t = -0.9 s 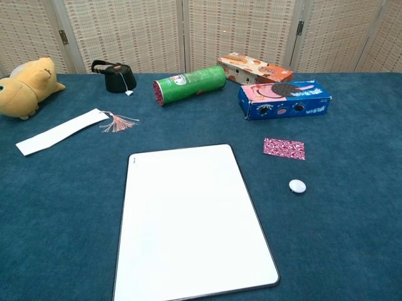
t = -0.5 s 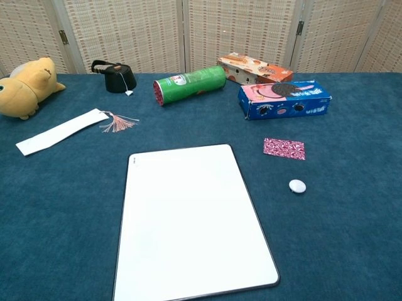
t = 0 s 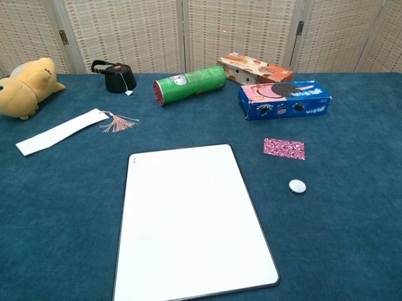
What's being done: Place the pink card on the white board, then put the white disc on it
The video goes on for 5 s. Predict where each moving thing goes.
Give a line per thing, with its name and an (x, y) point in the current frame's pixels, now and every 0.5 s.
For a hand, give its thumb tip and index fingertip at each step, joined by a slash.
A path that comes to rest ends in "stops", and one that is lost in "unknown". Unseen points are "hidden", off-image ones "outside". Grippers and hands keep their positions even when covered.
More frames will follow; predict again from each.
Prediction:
pink patterned card: (284, 149) (284, 149) (284, 149) (284, 149) (284, 149) (284, 149) (283, 150) (283, 150) (282, 148) (250, 150) (217, 169)
robot hand: outside (393, 123)/(372, 84) (357, 132)/(338, 98) (319, 148)/(302, 120) (303, 158)/(289, 133) (294, 161)/(282, 139) (293, 161)/(281, 141) (291, 161)/(281, 141) (290, 158)/(279, 138) (262, 161)/(247, 139) (231, 179)/(213, 156)

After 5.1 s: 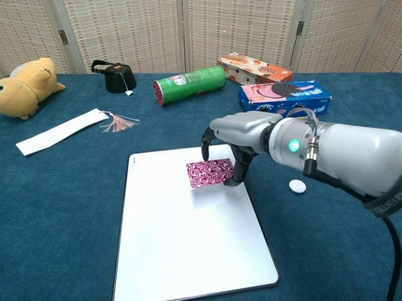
pink patterned card: (211, 173) (210, 183) stops
white disc: (297, 186) (297, 186) (297, 186) (297, 186) (297, 186) (298, 187) (296, 185) (266, 167) (224, 169) (219, 180) (219, 180)
robot hand: (225, 183)/(206, 160) (237, 177)/(209, 139) (300, 191)/(276, 166) (303, 196)/(285, 175) (304, 197)/(288, 179) (305, 196)/(291, 181) (302, 191)/(291, 179) (273, 174)/(261, 161) (229, 176)/(218, 163) (225, 179)/(209, 164) (250, 156)/(231, 137)

